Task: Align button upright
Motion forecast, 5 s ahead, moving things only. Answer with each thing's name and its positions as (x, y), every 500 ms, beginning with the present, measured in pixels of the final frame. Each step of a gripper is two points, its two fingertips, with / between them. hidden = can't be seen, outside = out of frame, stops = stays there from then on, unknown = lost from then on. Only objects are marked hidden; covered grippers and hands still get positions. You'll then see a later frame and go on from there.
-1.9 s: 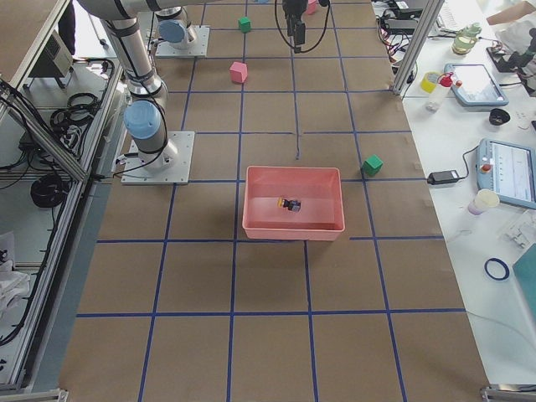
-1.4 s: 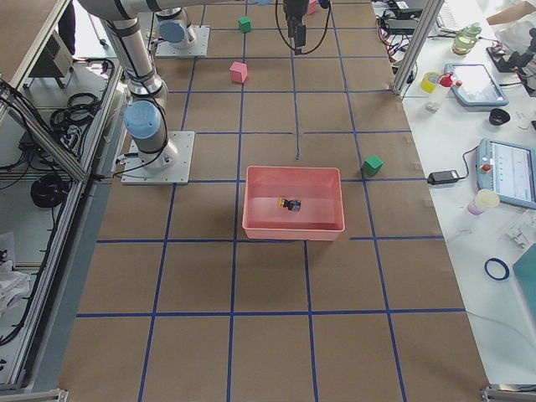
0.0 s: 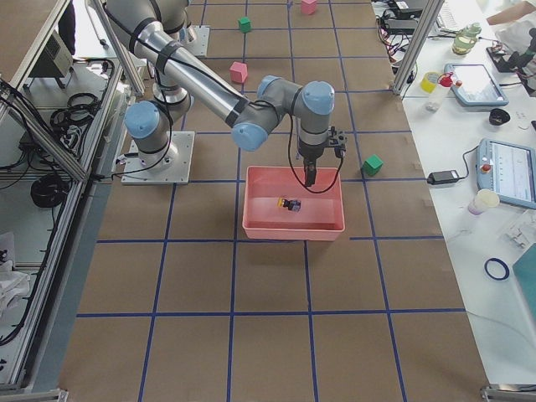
robot's right gripper: (307, 164)/(308, 185) (305, 174)/(305, 195) (305, 177)/(305, 198) (304, 182)/(304, 203) (299, 186)/(299, 206) (297, 187)/(297, 208) (295, 188)/(295, 208) (297, 192)/(297, 212) (297, 192)/(297, 212) (296, 198)/(296, 209) (296, 198)/(296, 205)

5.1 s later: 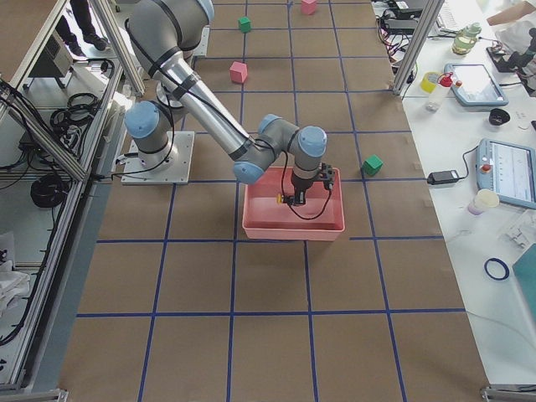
yellow-capped black push button: (289, 199) (302, 169) (309, 132) (305, 90) (294, 72) (292, 77) (290, 81) (288, 83) stops
robot's left gripper: outside outside outside outside outside outside outside outside/(257, 5) (255, 6)/(254, 17) (251, 10)/(250, 21) (252, 18)/(250, 29)
robot's right gripper: (297, 197)/(297, 204) (308, 177)/(309, 185) (320, 131)/(321, 138) (313, 85)/(314, 91) (300, 69)/(301, 74) (299, 75)/(299, 80) (296, 77)/(297, 82) (294, 81)/(295, 86) (291, 81)/(293, 89) (293, 72)/(295, 84) (299, 63)/(302, 78)

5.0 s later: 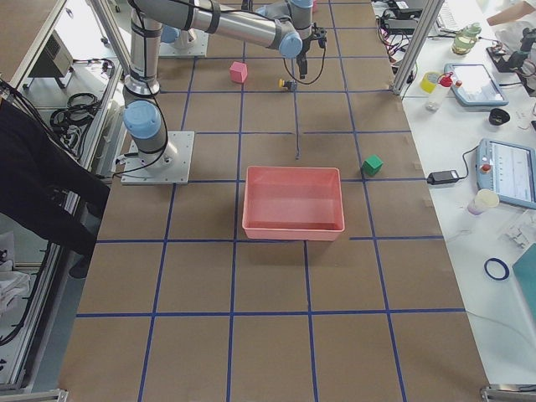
yellow-capped black push button: (287, 85) (287, 85) (287, 85) (287, 85) (287, 85) (287, 85) (287, 85) (286, 84) (284, 84) (281, 81) (279, 74)
robot's left gripper: (252, 18)/(250, 29) (256, 33)/(254, 43) (259, 46)/(257, 55) (262, 56)/(262, 65) (270, 61)/(271, 70) (277, 68)/(279, 78) (284, 73)/(287, 84) (284, 77)/(286, 88) (279, 84)/(280, 89) (274, 79)/(275, 85) (272, 72)/(275, 76)
robot's right gripper: (299, 63)/(302, 78) (298, 53)/(302, 70) (294, 44)/(298, 61) (293, 47)/(297, 64) (294, 47)/(299, 64) (293, 49)/(298, 66) stops

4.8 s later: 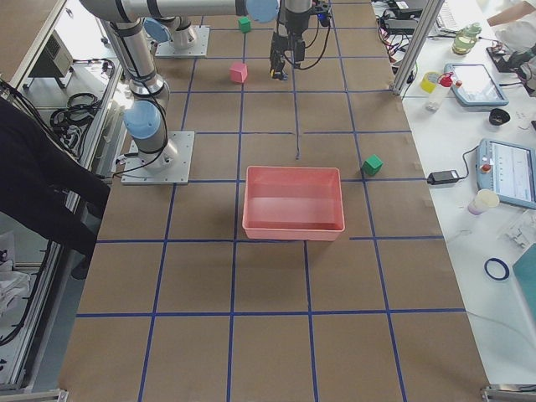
robot's left gripper: (272, 73)/(275, 78) (272, 72)/(276, 75) (274, 69)/(279, 72) (275, 69)/(282, 71) (275, 70)/(284, 71) (279, 71)/(287, 72) (279, 73)/(287, 74) (277, 74)/(286, 74) (276, 68)/(293, 69) (294, 41)/(312, 41) (299, 13)/(311, 15)

